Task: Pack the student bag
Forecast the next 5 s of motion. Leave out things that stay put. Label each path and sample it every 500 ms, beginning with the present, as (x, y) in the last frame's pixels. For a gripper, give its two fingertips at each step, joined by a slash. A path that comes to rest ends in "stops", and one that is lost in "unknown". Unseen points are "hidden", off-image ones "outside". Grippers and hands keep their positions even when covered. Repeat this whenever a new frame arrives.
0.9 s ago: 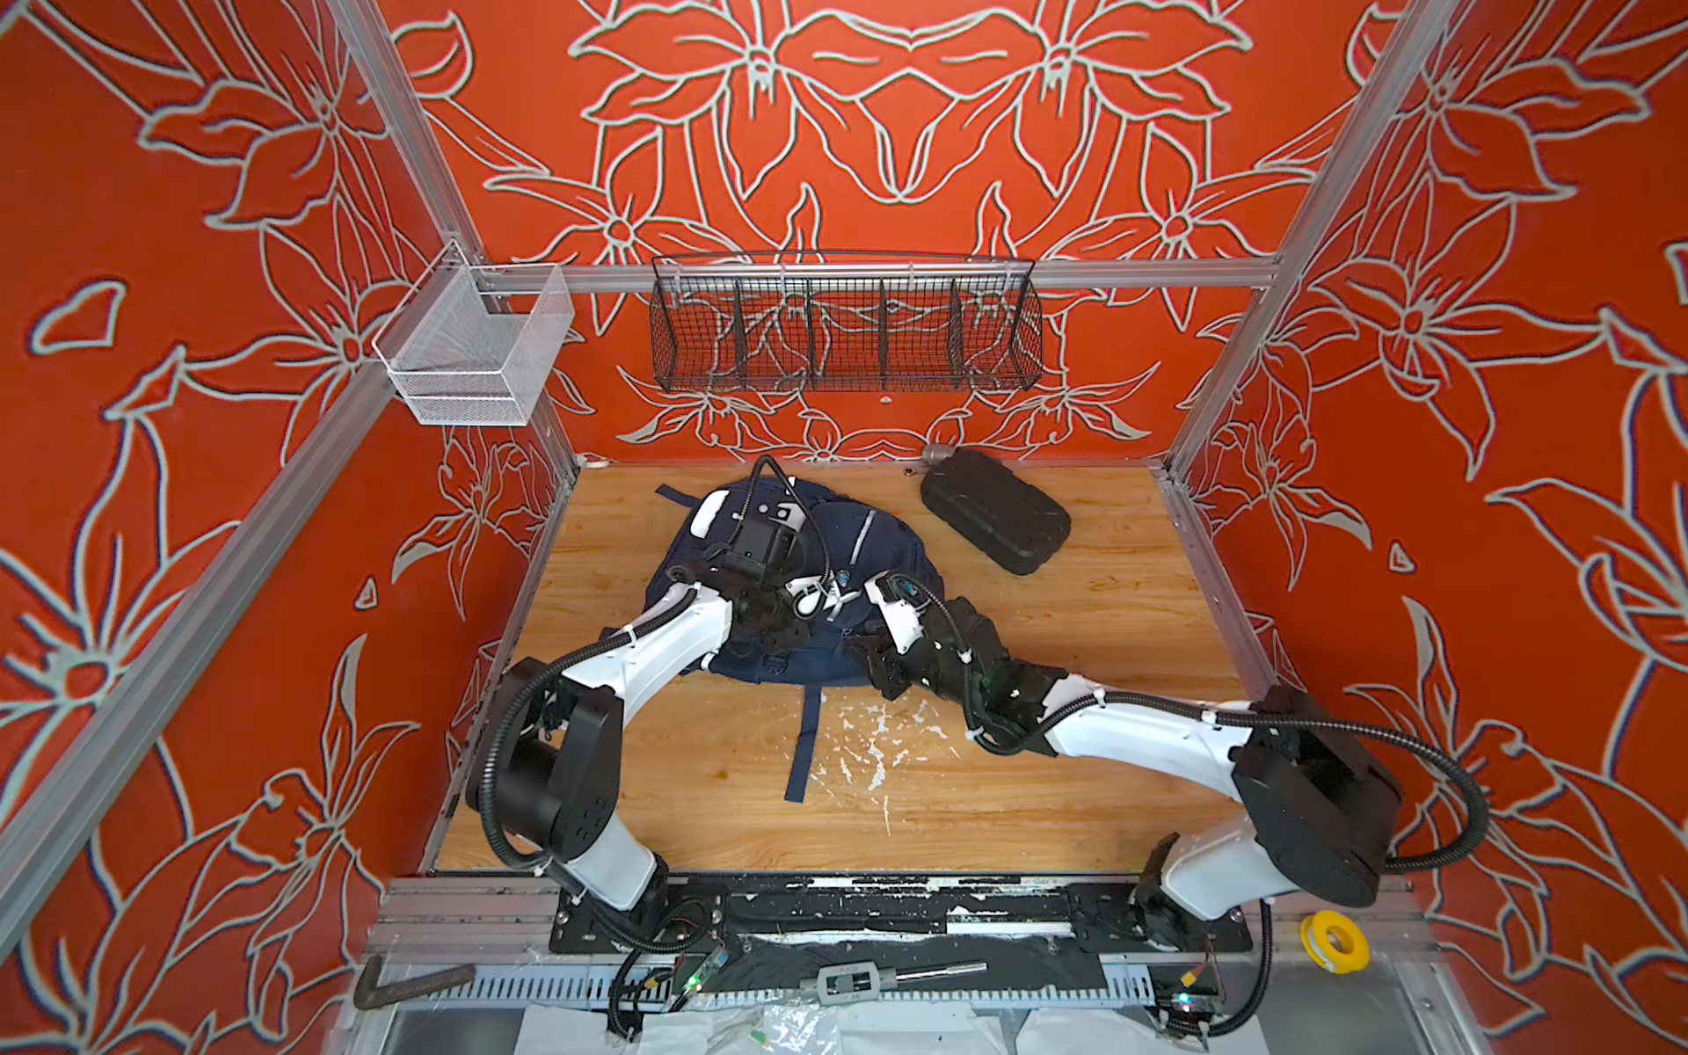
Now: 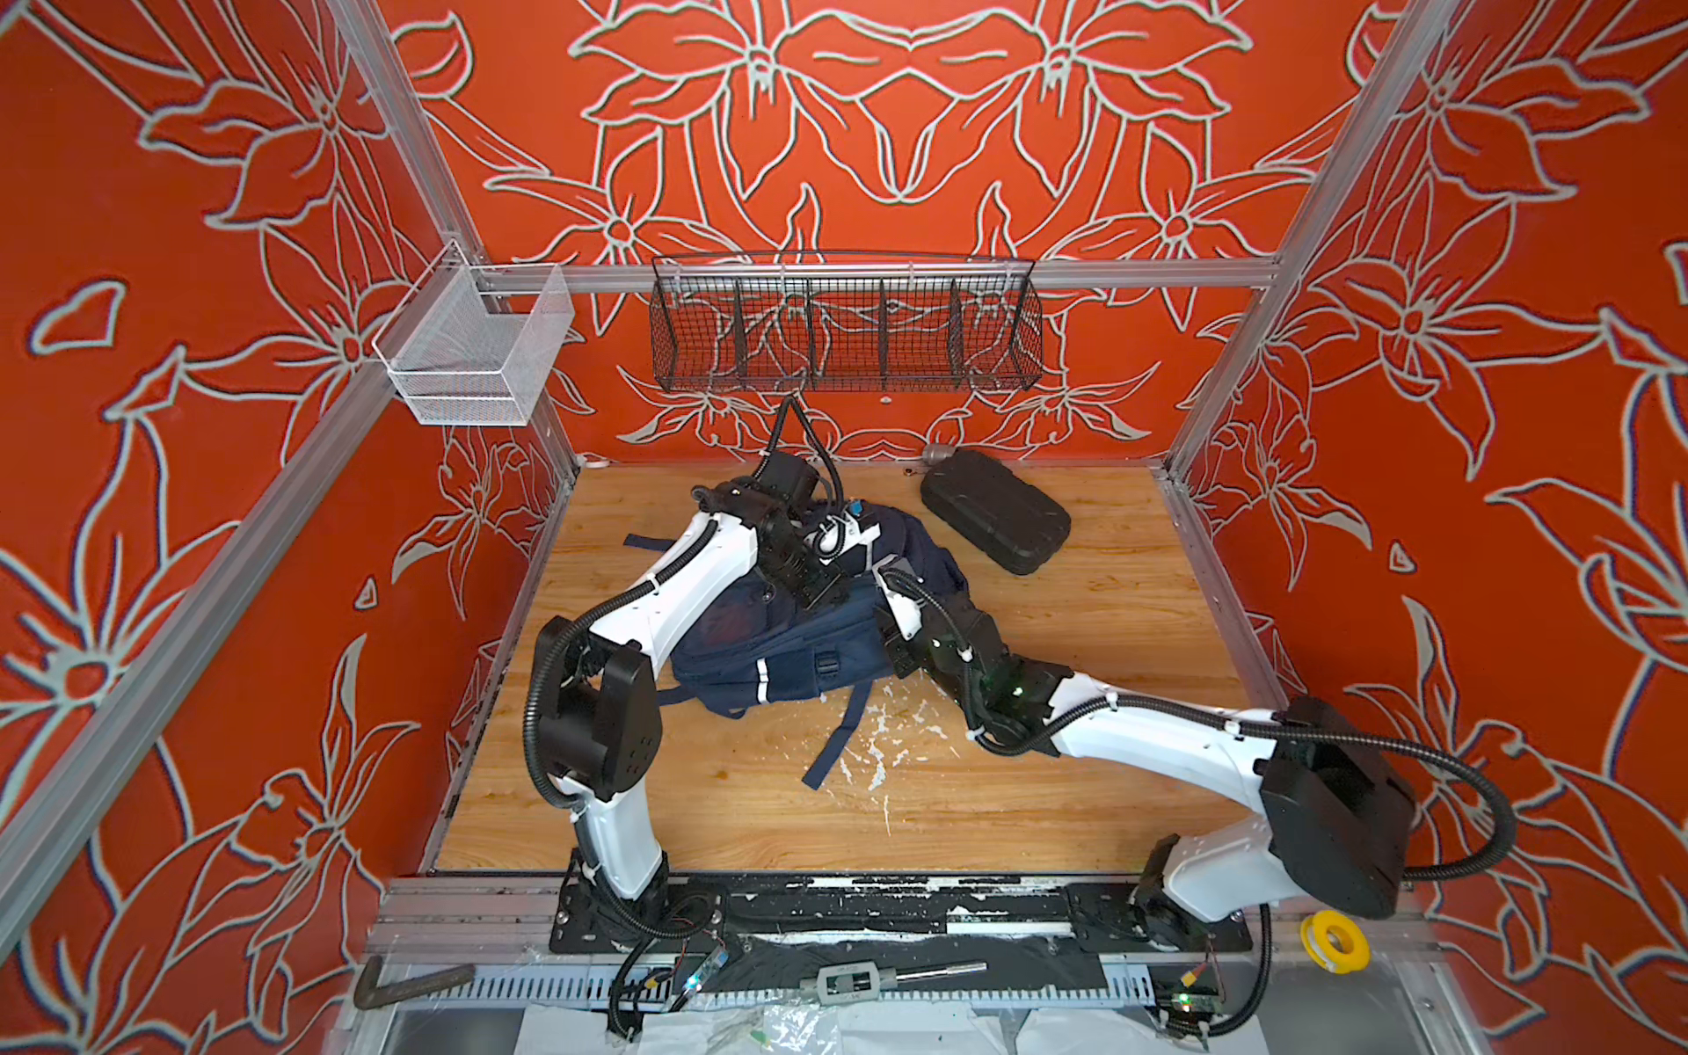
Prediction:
navy blue backpack: (802, 604) (805, 607) (799, 609) (797, 610) (794, 612) (816, 585) (819, 583) (820, 583) (826, 580) (815, 588) (841, 591)
left gripper: (860, 554)/(852, 570) (860, 554)/(852, 570) (865, 564)/(854, 583) (847, 577)/(835, 595) (828, 589)/(815, 608) (795, 560)/(785, 578) (798, 564)/(792, 578) (803, 594)/(798, 609) (802, 601)/(797, 617) (754, 601)/(746, 612) (741, 530)/(733, 557)
right gripper: (878, 609)/(889, 601) (876, 593)/(886, 586) (897, 586)/(910, 578) (890, 598)/(903, 589) (884, 610)/(895, 600) (849, 627)/(859, 617) (847, 625)/(858, 615) (847, 625)/(857, 615) (854, 617)/(865, 607) (913, 586)/(920, 575) (881, 633)/(891, 622)

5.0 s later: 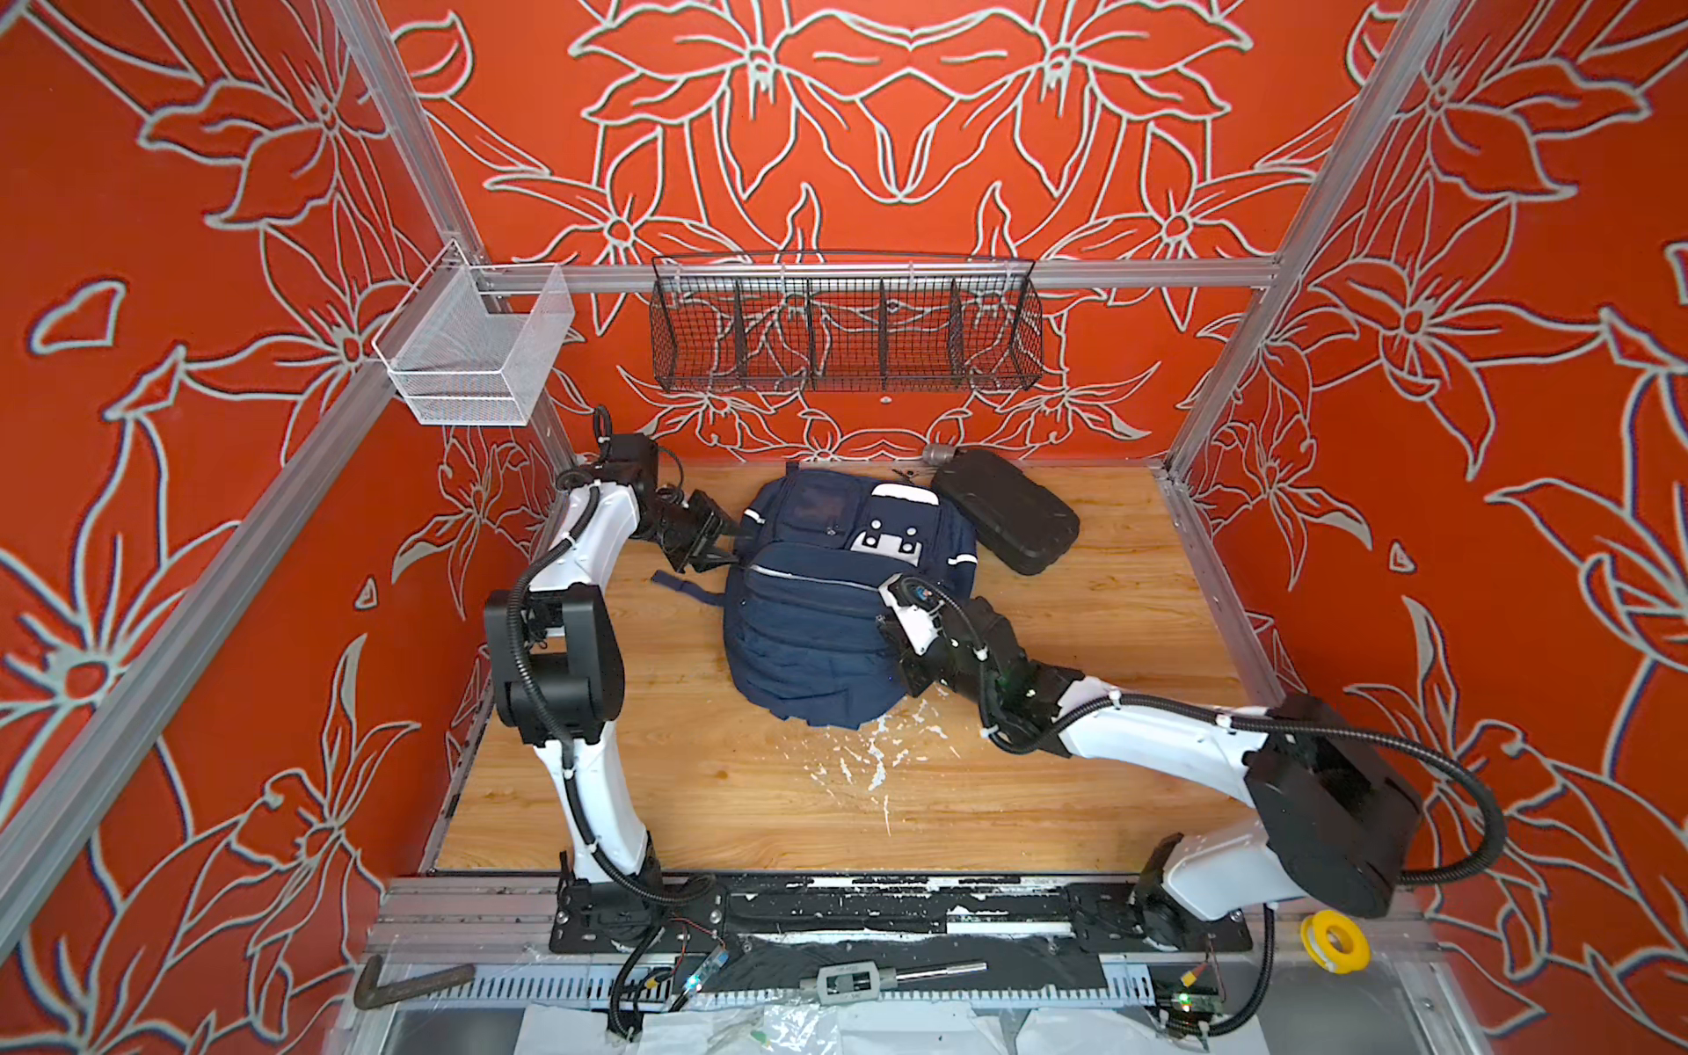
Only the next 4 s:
left gripper: (741, 530)/(733, 557) (786, 585)/(777, 609) (802, 605)/(792, 625) (797, 602)/(789, 616) (801, 603)/(793, 617) (764, 574)/(764, 600) (730, 594)/(732, 622) (722, 618)/(723, 645) (717, 633)/(717, 659)
right gripper: (881, 633)/(891, 622) (868, 629)/(878, 619) (876, 621)/(885, 611) (898, 609)/(906, 601) (913, 596)/(921, 586) (1012, 596)/(1022, 579) (1055, 615)/(1061, 592) (1055, 639)/(1059, 614) (1055, 654)/(1058, 628)

